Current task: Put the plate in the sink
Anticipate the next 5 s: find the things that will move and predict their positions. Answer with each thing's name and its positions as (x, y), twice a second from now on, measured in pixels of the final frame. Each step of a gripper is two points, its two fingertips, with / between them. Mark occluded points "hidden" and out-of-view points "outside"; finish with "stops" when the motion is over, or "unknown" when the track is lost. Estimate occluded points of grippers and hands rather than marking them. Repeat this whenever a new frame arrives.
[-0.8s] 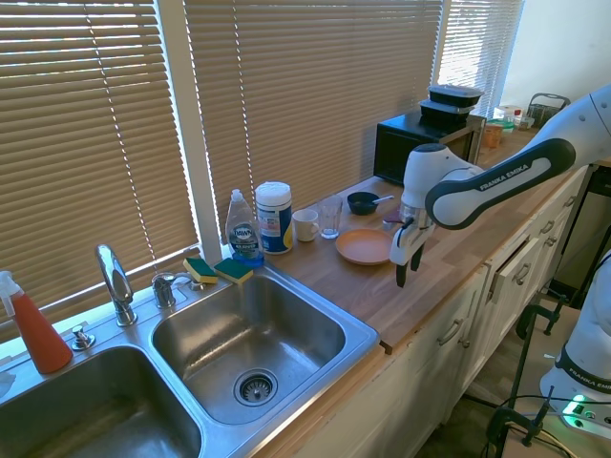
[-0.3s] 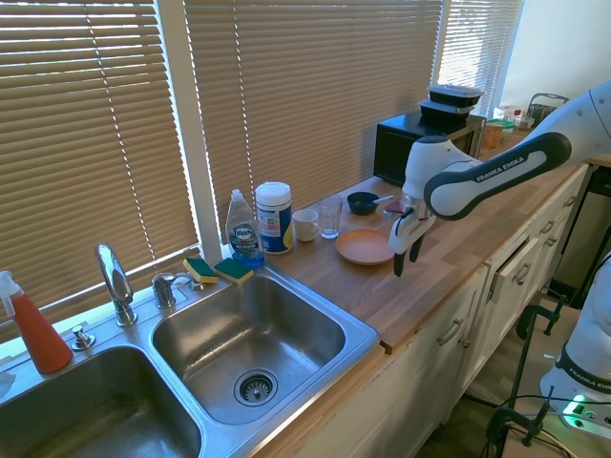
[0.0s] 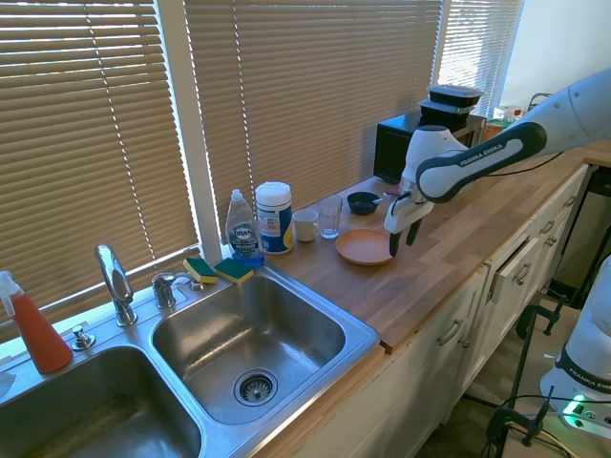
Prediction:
orange plate: (367, 246) (367, 246) (367, 246) (367, 246) (367, 246) (365, 248) (363, 250) (359, 252) (352, 248) (329, 265) (294, 297)
gripper: (407, 247)/(392, 258) (396, 229)/(380, 236) (388, 234)/(374, 240) (383, 236)/(370, 241) (379, 240)/(367, 245) (378, 243)/(369, 247) (376, 244)/(372, 246) (374, 246)/(374, 246) (366, 239)/(366, 239) (348, 251)/(348, 251) (316, 277)/(316, 277)

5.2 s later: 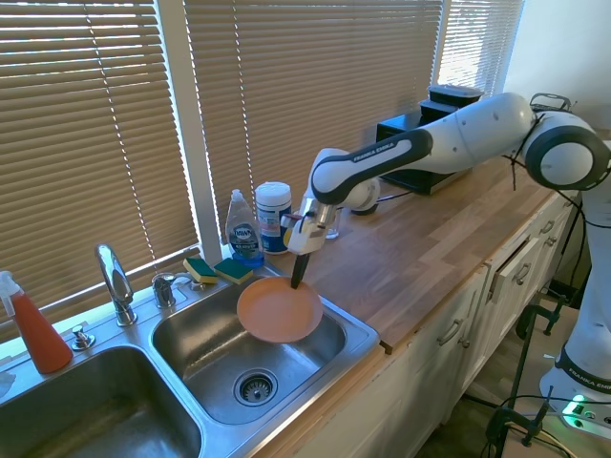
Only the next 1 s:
orange plate: (280, 309) (244, 355) (245, 383)
gripper: (293, 293)/(293, 293) (259, 330)/(259, 330) (257, 355)/(257, 355)

